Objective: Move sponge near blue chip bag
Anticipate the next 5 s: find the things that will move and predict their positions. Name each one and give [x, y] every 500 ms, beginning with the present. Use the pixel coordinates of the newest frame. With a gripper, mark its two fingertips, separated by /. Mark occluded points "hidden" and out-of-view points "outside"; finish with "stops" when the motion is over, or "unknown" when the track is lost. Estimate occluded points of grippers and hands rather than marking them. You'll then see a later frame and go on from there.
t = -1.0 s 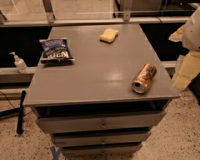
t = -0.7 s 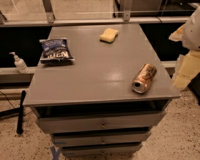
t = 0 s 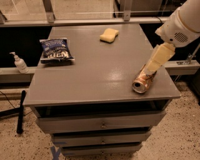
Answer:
robot gripper: [147, 72]/[156, 32] [132, 64]/[146, 28] [117, 55]/[137, 24] [115, 53]/[135, 24] [111, 48]/[130, 24] [104, 41]/[120, 25] [101, 40]/[115, 26] [100, 41]/[113, 28] [101, 43]/[113, 30] [104, 41]/[112, 33] [105, 38]/[111, 32]

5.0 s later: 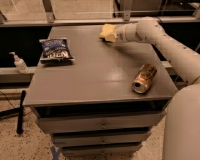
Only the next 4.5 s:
yellow sponge: [108, 32] [99, 29] [85, 34] [76, 41] [73, 44] [72, 45] [71, 47] [72, 48] stops
blue chip bag: [56, 51] [56, 51] [56, 51] [56, 51] [55, 52] [53, 52] [51, 53] stops
robot gripper: [105, 38]/[111, 32] [97, 36]/[102, 29] [84, 41]/[87, 34] [77, 47]/[80, 39] [74, 50]/[77, 42] [74, 51]/[76, 43] [73, 52]/[75, 44] [76, 57]/[83, 37] [86, 55]/[95, 31] [97, 48]/[110, 24]

